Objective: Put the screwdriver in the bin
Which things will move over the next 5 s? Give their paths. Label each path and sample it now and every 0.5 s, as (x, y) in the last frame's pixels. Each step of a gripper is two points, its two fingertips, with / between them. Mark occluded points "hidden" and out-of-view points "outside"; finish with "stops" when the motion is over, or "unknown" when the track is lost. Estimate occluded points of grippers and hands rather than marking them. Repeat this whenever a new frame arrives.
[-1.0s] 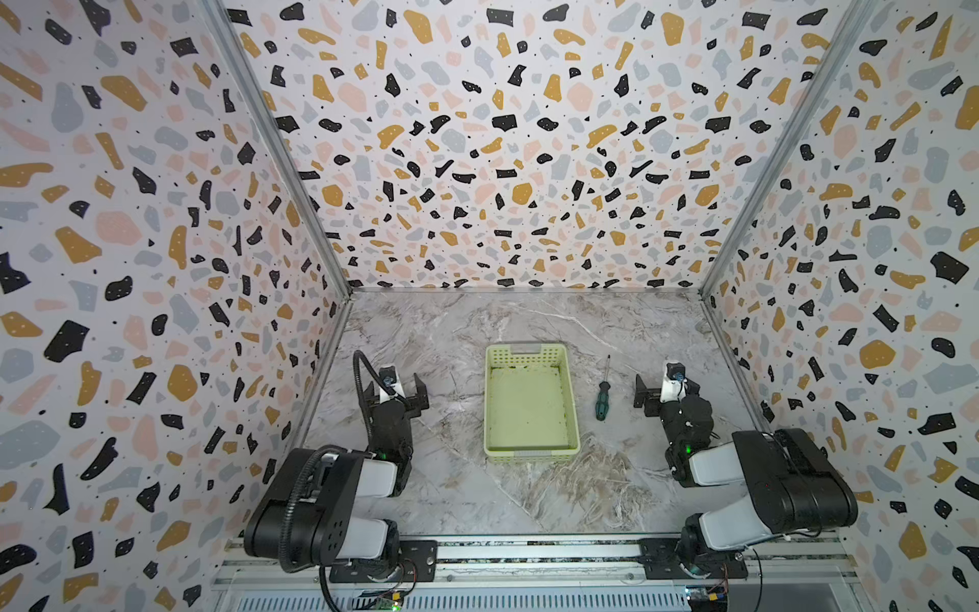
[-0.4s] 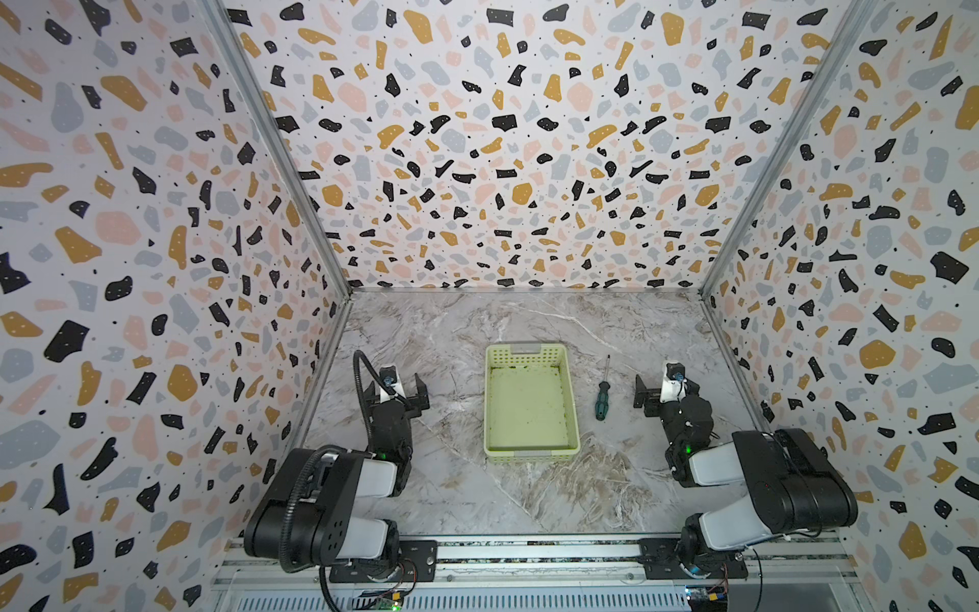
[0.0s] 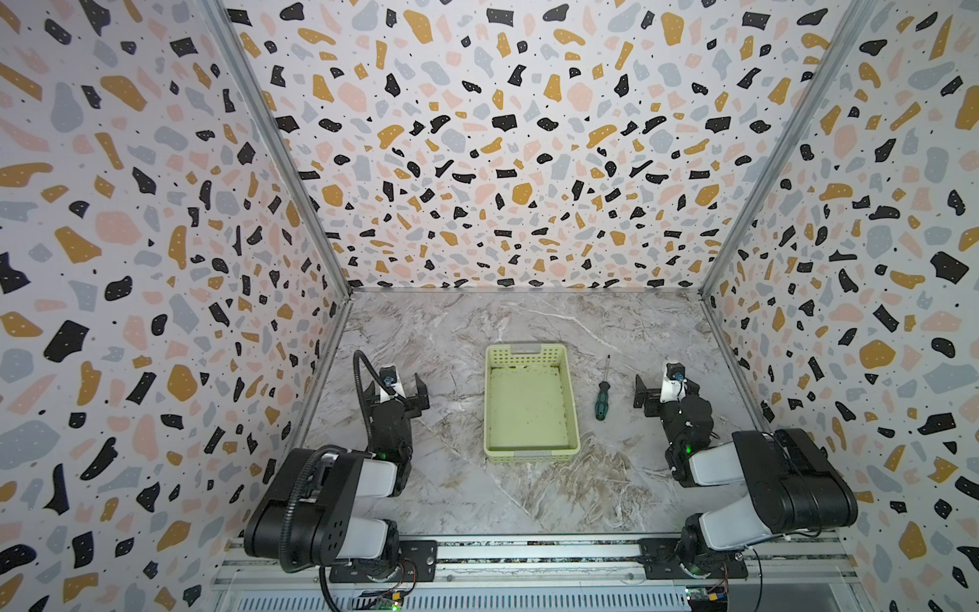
green-handled screwdriver: (603, 390) (603, 390) (603, 390) (603, 390) hidden hidden hidden (537, 376) hidden hidden (529, 404)
left gripper: (372, 381)/(416, 373) (361, 353)/(410, 341) (340, 283)/(395, 266) (378, 318)/(422, 314) (378, 318)/(421, 314) (378, 318)/(421, 314) (378, 318)/(421, 314) (378, 318)/(421, 314) (374, 324)/(419, 319) (371, 328)/(416, 322) (372, 332)/(420, 325)
right gripper: (638, 375)/(684, 376) (641, 373)/(688, 376) (630, 318)/(678, 321) (590, 382)/(620, 386) (592, 400)/(613, 401) (594, 400)/(609, 400) (596, 387)/(610, 387) (541, 395)/(555, 394) (526, 415)/(539, 412) (523, 419)/(540, 415) (524, 393)/(557, 387)

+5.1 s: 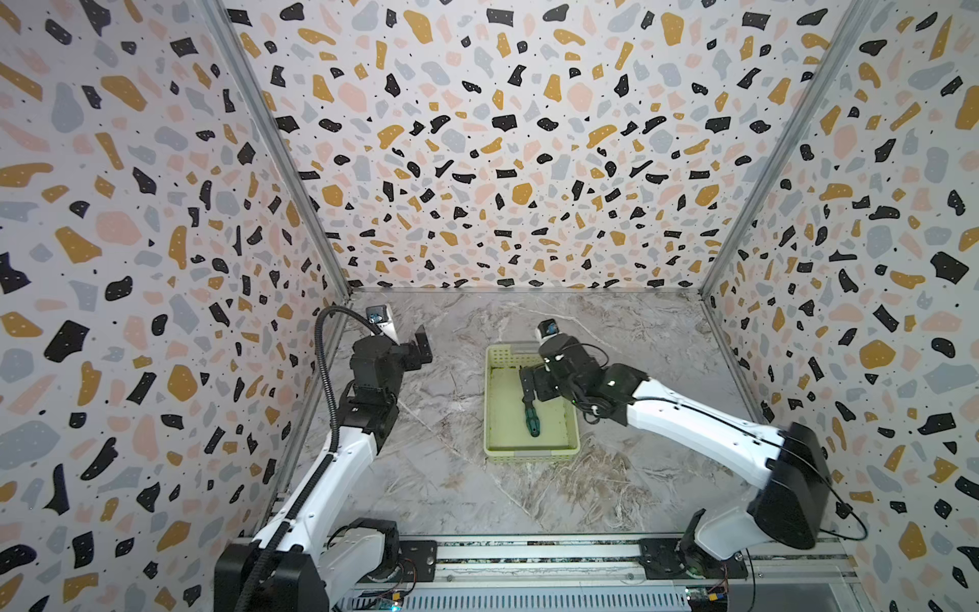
left gripper: (372, 332)/(421, 326) (373, 340)/(423, 334) (374, 345)/(424, 339) (375, 354)/(424, 348) (375, 366)/(424, 361) (376, 372)/(423, 366) (375, 377)/(422, 371) stops
right gripper: (525, 389)/(560, 382) (589, 351)/(633, 351) (614, 345)/(662, 346) (614, 363)/(661, 361) (617, 378)/(663, 372) (622, 381)/(669, 375) (625, 380)/(672, 376) (627, 379)/(674, 376) (628, 378)/(675, 376) (633, 376)/(680, 376) (636, 374)/(682, 375)

